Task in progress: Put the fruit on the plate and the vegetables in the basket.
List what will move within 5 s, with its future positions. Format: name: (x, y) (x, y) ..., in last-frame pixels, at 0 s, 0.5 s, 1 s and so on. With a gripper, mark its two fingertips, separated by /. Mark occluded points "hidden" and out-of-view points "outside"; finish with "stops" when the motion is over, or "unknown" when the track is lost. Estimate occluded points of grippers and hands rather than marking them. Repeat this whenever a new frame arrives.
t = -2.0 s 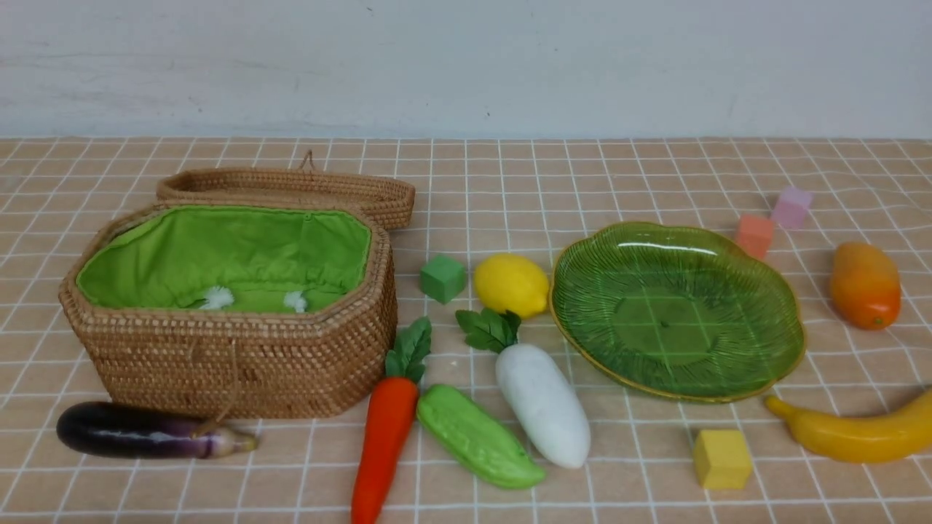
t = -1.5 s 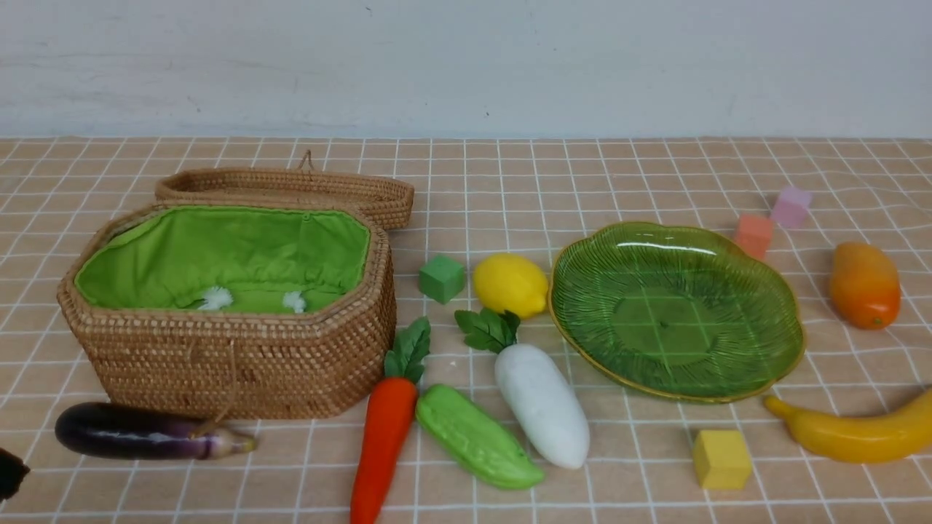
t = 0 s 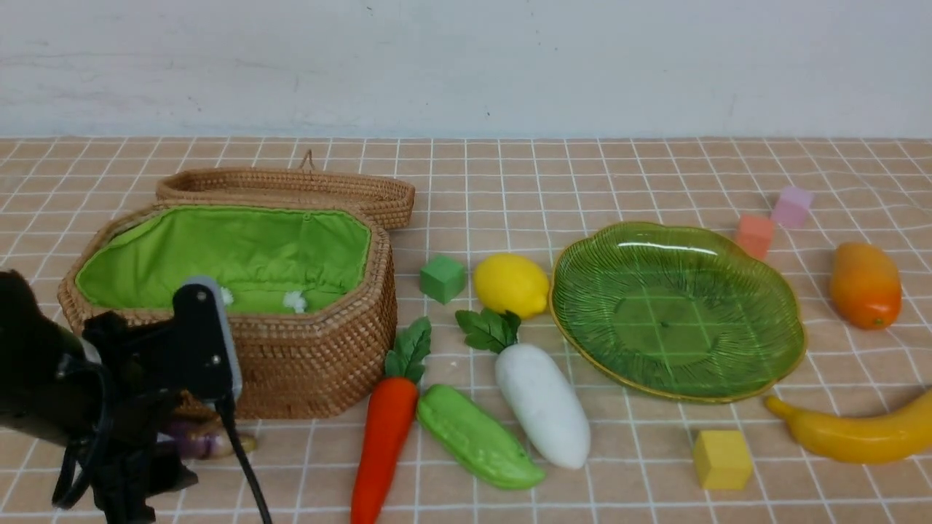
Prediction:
purple eggplant: (149, 432) (146, 438) (143, 444) (90, 466) (172, 199) (230, 304) hidden hidden hidden (230, 301) hidden
orange carrot: (387, 425) (387, 426) (386, 426) (383, 429) (383, 429) (383, 429) (386, 431) (390, 434) (372, 313) (284, 231) hidden
green gourd: (479, 438) (478, 439) (476, 440) (473, 441) (473, 441) (473, 441) (484, 445) (499, 451) stops
robot's left gripper: (177, 410)/(188, 478) (194, 402)/(186, 466) (184, 431)/(173, 483) (126, 455)/(125, 500) (209, 174)/(227, 213) (239, 236)/(283, 262) (354, 447)/(393, 465) (363, 485)/(392, 496) (358, 366)/(391, 381) (179, 231)/(188, 265) (180, 213)/(230, 278)

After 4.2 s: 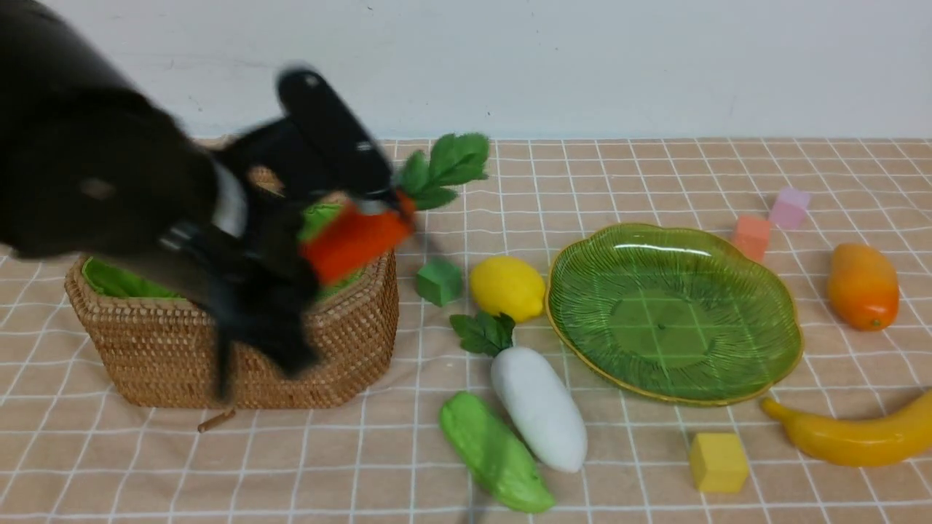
orange carrot: (354, 240) (237, 224) hidden hidden hidden hidden (280, 297) stops
green gourd: (495, 453) (495, 453) (495, 453) (480, 454) (454, 455) (428, 457) (257, 292) (180, 254) (210, 268) (246, 263) (246, 263)
robot's left gripper: (285, 280)/(308, 312) (171, 215)/(185, 264) (330, 291)/(369, 313) (454, 467)/(531, 477) (438, 455)/(505, 460) (399, 449)/(457, 467) (174, 213)/(222, 247) (219, 196)/(284, 246) (326, 310)/(326, 310) (151, 438)/(151, 438) (101, 450)/(101, 450)
robot's right gripper: outside outside outside outside outside outside outside outside (855, 500)/(870, 493) (598, 418)/(616, 409) (499, 419)/(561, 387)

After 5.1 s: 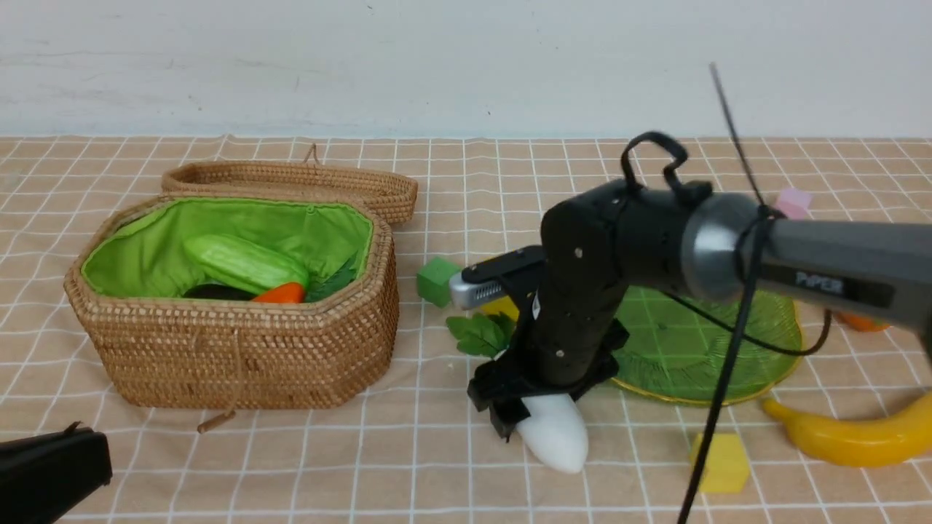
white radish: (530, 399) (499, 319) (259, 213) (257, 234) (254, 255) (252, 277) stops
yellow lemon: (507, 290) hidden (507, 291) (505, 291) (503, 290) (501, 290) (505, 298) (507, 298) (508, 297) (608, 171) (693, 303)
robot's left gripper: (101, 451)/(101, 451) (79, 469)/(79, 469) (75, 478)/(75, 478) (74, 478)/(75, 479) (79, 462)/(80, 463) (85, 469)/(86, 470) (86, 470)/(87, 470) (83, 463)/(84, 464) (82, 462)/(83, 462) (83, 447)/(84, 447) (84, 443)/(85, 444)
robot's right gripper: (497, 427)/(556, 397) (464, 349)/(519, 323) (248, 255)/(286, 208) (250, 207)/(292, 146) (517, 207)/(555, 186) (480, 257)/(525, 231) (478, 245)/(522, 218) (476, 287)/(521, 262) (471, 316)/(509, 289) (550, 172)/(607, 149) (640, 306)/(694, 298)

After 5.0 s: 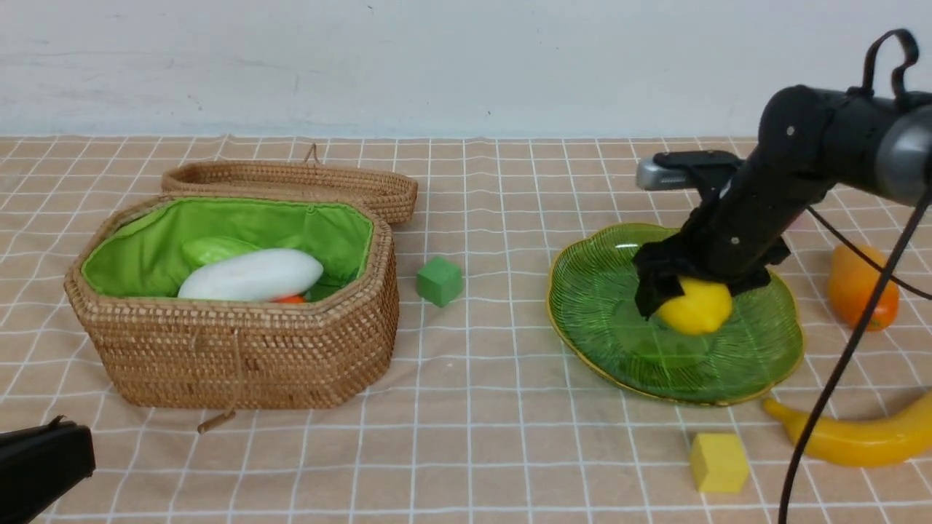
yellow lemon: (693, 303) (660, 325) (635, 326) (664, 318) (666, 305) (649, 289) (632, 274) (632, 303) (661, 307) (634, 313) (607, 319)
yellow banana: (862, 434) (862, 434) (862, 434) (887, 461) (856, 441) (787, 389) (718, 338) (718, 338) (718, 338) (722, 338) (727, 339)
orange mango: (864, 285) (864, 285) (864, 285) (864, 285) (864, 285) (864, 285) (864, 285) (859, 282) (782, 250) (735, 273) (689, 295)
robot's left gripper: (84, 443)/(85, 444) (83, 445)/(84, 445) (83, 444)/(84, 445) (83, 444)/(83, 444) (85, 432)/(86, 432) (86, 426)/(87, 427) (87, 424)/(88, 424) (86, 424)/(88, 424) (87, 423)/(88, 424) (82, 421)/(84, 422) (77, 459)/(77, 459)
robot's right gripper: (640, 306)/(694, 298) (733, 281)/(796, 269) (885, 376)/outside (868, 425)/(916, 444) (807, 299)/(845, 305) (726, 285)/(793, 293) (855, 251)/(925, 261) (815, 274)/(867, 293) (730, 244)/(785, 256) (673, 257)/(736, 266) (886, 302)/(891, 302)

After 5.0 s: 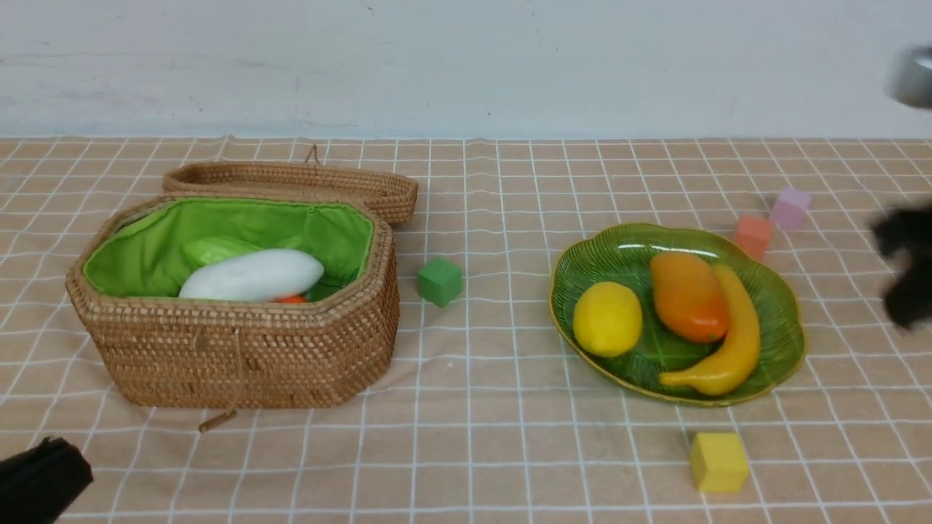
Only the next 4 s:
robot's left gripper: (77, 459)/(77, 459) (124, 507)/(124, 507) (125, 511)/(125, 511) (124, 511)/(125, 512) (123, 511)/(126, 513) (94, 495)/(94, 495) outside stops
robot's right gripper: (886, 302)/(891, 302) outside outside outside stops

